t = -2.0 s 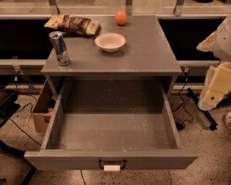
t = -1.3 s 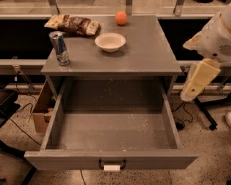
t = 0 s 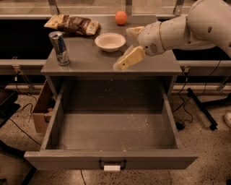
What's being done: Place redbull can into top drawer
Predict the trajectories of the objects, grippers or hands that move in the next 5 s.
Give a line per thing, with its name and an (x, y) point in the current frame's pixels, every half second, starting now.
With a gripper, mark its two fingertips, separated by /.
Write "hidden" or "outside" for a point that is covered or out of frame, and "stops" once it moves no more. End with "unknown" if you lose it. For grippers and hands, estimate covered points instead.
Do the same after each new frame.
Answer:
blue and silver Red Bull can: (60, 48) (60, 48) (60, 48) (60, 48) (60, 48) (60, 48) (60, 48) (60, 48) (61, 47) (60, 44) (60, 40)
robot gripper: (115, 68)/(127, 31) (108, 66)/(121, 31) (95, 63)/(110, 30) (81, 60)/(98, 30) (67, 56)/(86, 29) (56, 54)/(76, 27) (48, 51)/(65, 30) (49, 47)/(61, 36) (51, 45)/(60, 37) (50, 41)/(60, 33) (48, 37)/(59, 29)

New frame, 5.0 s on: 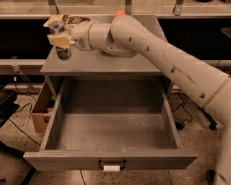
blue and silver Red Bull can: (60, 40) (72, 55) (87, 85) (94, 94) (96, 99) (96, 101) (95, 103) (94, 105) stops
robot gripper: (48, 37)/(59, 29) (59, 51)/(71, 42) (75, 83)/(87, 73) (83, 92)/(94, 82) (87, 98)/(97, 88) (87, 101)/(96, 91) (87, 102)/(96, 92) (84, 109)/(100, 89) (81, 116)/(105, 86) (86, 117)/(109, 87) (96, 120)/(118, 89)

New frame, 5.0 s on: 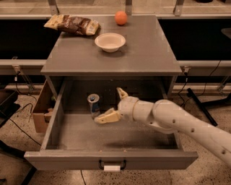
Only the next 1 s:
robot gripper: (96, 120)/(118, 89) (116, 118)/(139, 81) (137, 116)/(160, 73)

